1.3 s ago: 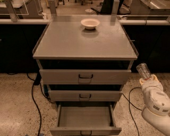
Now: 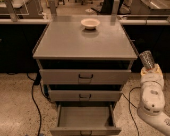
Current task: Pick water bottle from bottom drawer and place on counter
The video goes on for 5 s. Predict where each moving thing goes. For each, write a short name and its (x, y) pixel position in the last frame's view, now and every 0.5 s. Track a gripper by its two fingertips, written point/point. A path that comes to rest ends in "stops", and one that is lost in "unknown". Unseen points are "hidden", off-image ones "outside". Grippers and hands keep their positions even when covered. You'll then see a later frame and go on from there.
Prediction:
clear plastic water bottle: (149, 65) (147, 55) (135, 47) (123, 43) (115, 42) (116, 38) (114, 34) (112, 32) (111, 34) (111, 36) (111, 36)
robot gripper: (144, 69)/(156, 65) (142, 59)/(154, 55) (131, 51)/(142, 46) (119, 47)/(129, 41) (112, 46)/(121, 40) (112, 42)/(121, 35) (111, 39)/(119, 32) (109, 37)/(117, 28) (108, 39)/(116, 31) (108, 41)/(116, 33) (108, 41)/(116, 33)

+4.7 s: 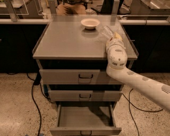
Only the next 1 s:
robot gripper: (108, 41)/(116, 33) (108, 41)/(116, 33) (108, 41)/(118, 31)

